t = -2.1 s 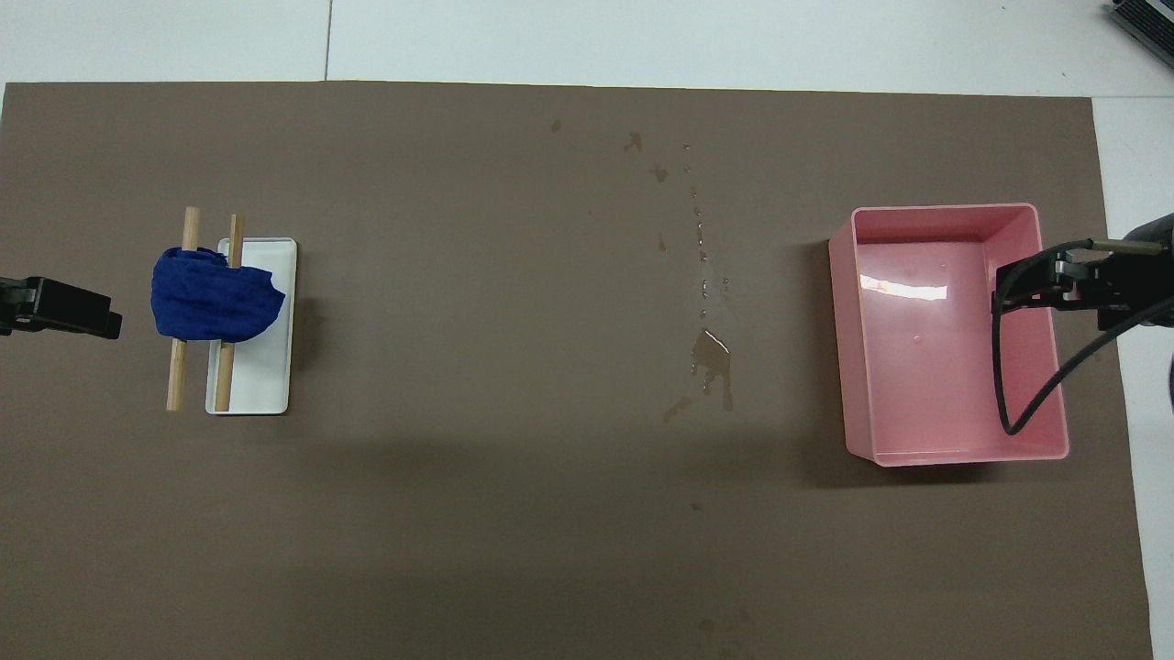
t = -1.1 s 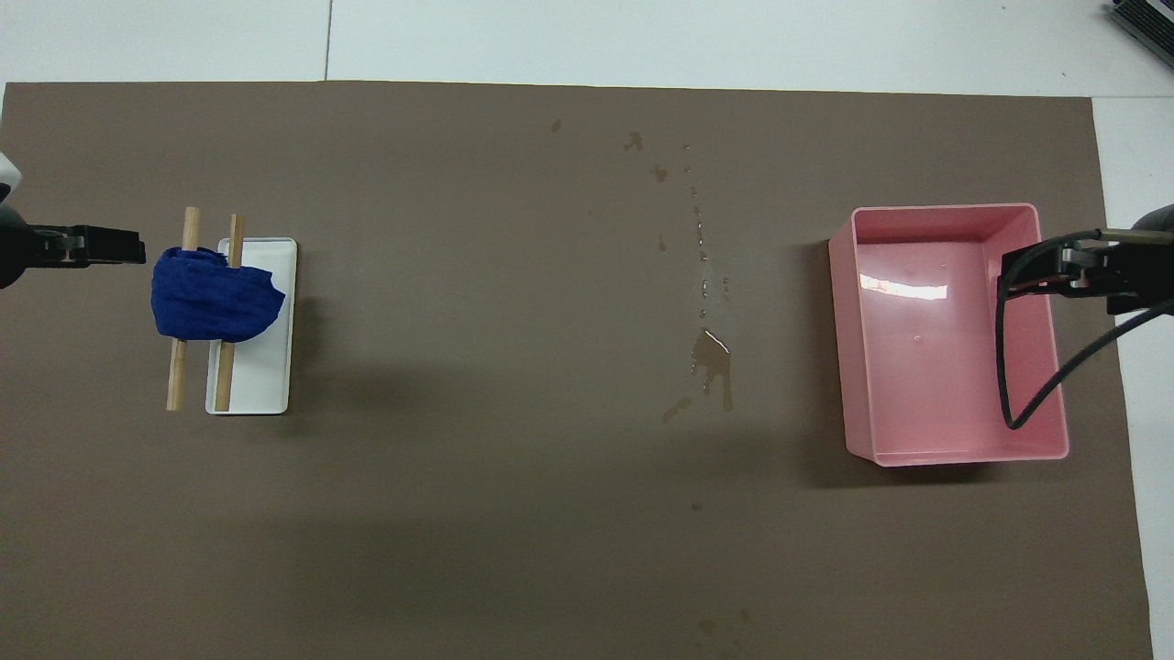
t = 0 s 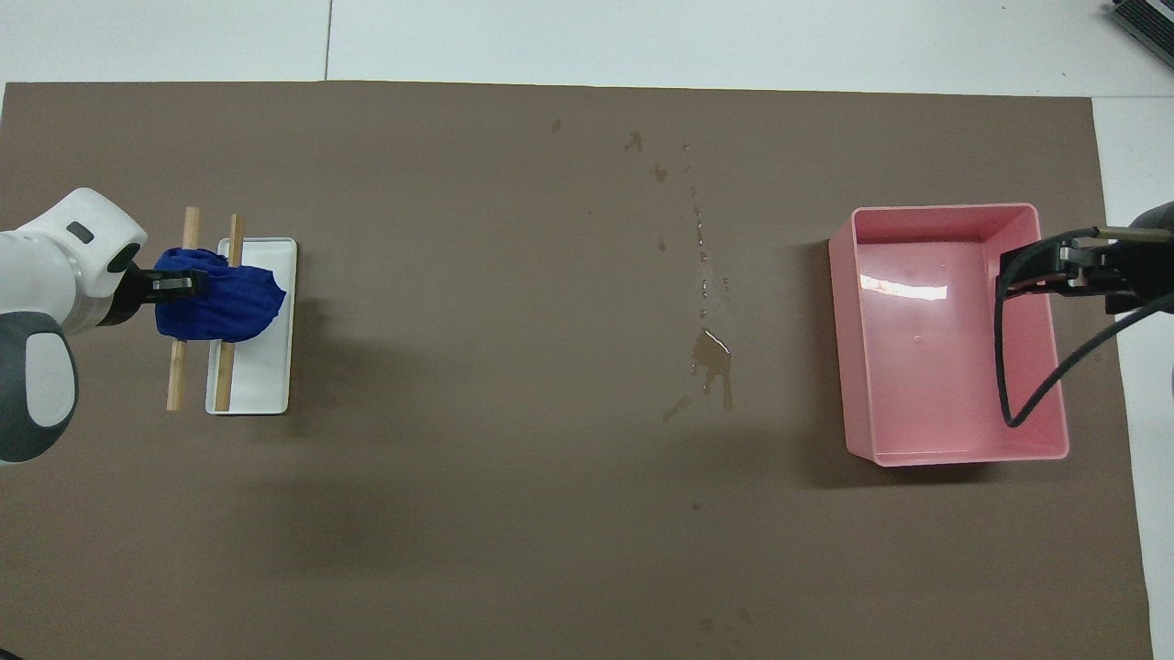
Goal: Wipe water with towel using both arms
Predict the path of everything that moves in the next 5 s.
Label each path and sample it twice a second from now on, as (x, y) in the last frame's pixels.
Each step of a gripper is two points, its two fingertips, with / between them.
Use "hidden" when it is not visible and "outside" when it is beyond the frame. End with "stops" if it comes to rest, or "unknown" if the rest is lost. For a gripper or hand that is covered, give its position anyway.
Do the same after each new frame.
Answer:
blue towel: (216, 295) (209, 292) (197, 307) (329, 317) (429, 305) (544, 268) (565, 266) (559, 269) (556, 268) (573, 252) (624, 237)
robot's left gripper: (204, 286)/(156, 291) (178, 281)/(164, 282) (168, 288)/(155, 293) (285, 294)/(280, 308) (392, 279)/(391, 297) (511, 239)/(514, 257) (532, 243)/(535, 261) (536, 248)/(539, 266) (532, 248)/(535, 266) (506, 210)/(522, 283) (400, 165)/(408, 272)
robot's right gripper: (1106, 300)/(1002, 289) (1106, 300)/(1002, 289) (1082, 303)/(983, 288) (946, 310)/(863, 256) (763, 320)/(721, 229) (632, 345)/(609, 248) (596, 329)/(582, 229) (570, 316)/(558, 220) (554, 294)/(549, 255) (570, 274)/(566, 251) (643, 233)/(637, 212)

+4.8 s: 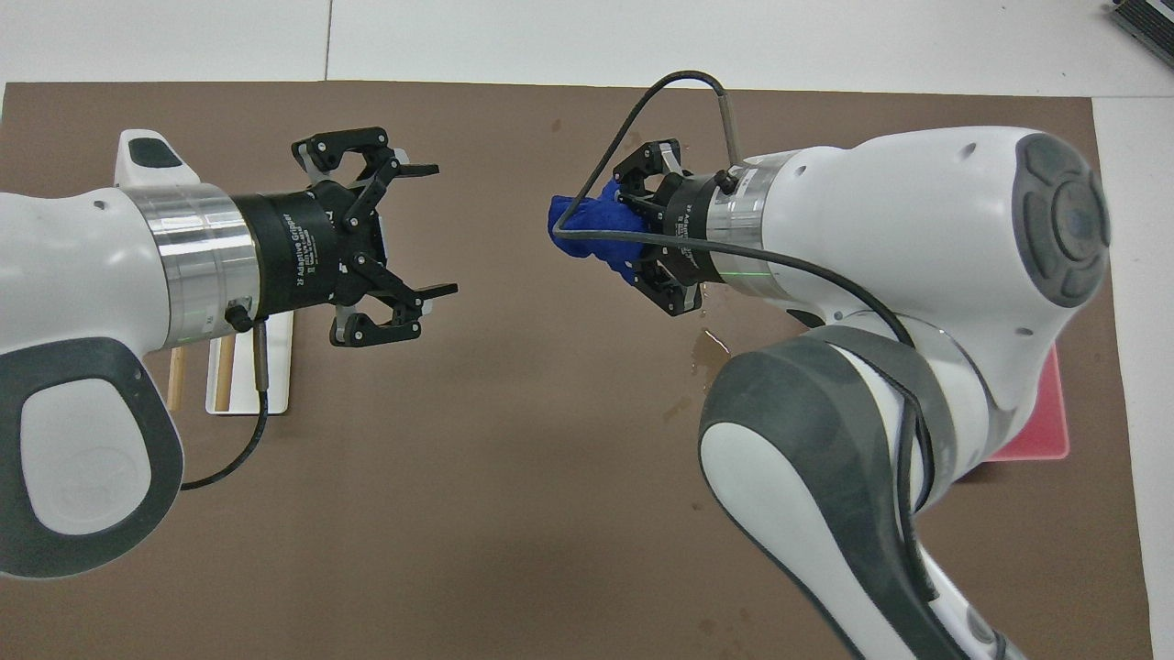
blue towel: (604, 229) (659, 249) (695, 332) (718, 389) (720, 391) (724, 368) (717, 348) (706, 330) (765, 331) (891, 327) (920, 345)
robot's left gripper: (428, 172)/(447, 280) (323, 157)/(314, 257) (271, 233)/(208, 294) (223, 305)/(128, 314) (210, 308)/(113, 304) (182, 311)/(84, 310) (166, 326)/(64, 325) stops
robot's right gripper: (614, 244)/(610, 222) (675, 256)/(667, 239) (706, 364)/(695, 352) (733, 397)/(720, 388) (723, 404)/(710, 396) (723, 373)/(710, 366) (716, 353)/(703, 346) (711, 336)/(698, 329) (770, 335)/(755, 326) (925, 320)/(907, 313) (928, 352)/(912, 348)

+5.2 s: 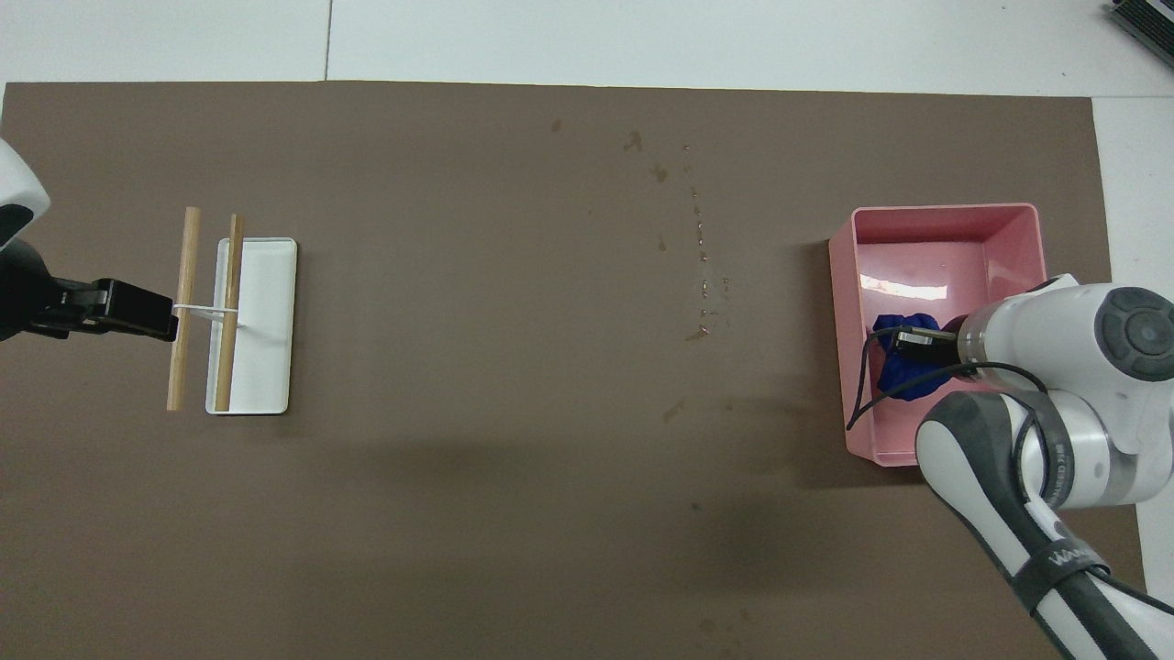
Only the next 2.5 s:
robot's right gripper: (926, 355)/(902, 349) (1020, 325)/(939, 306) (1133, 293)/(1028, 276) (1138, 301)/(1030, 291) (1119, 303)/(1015, 294) (1112, 309)/(1009, 300)

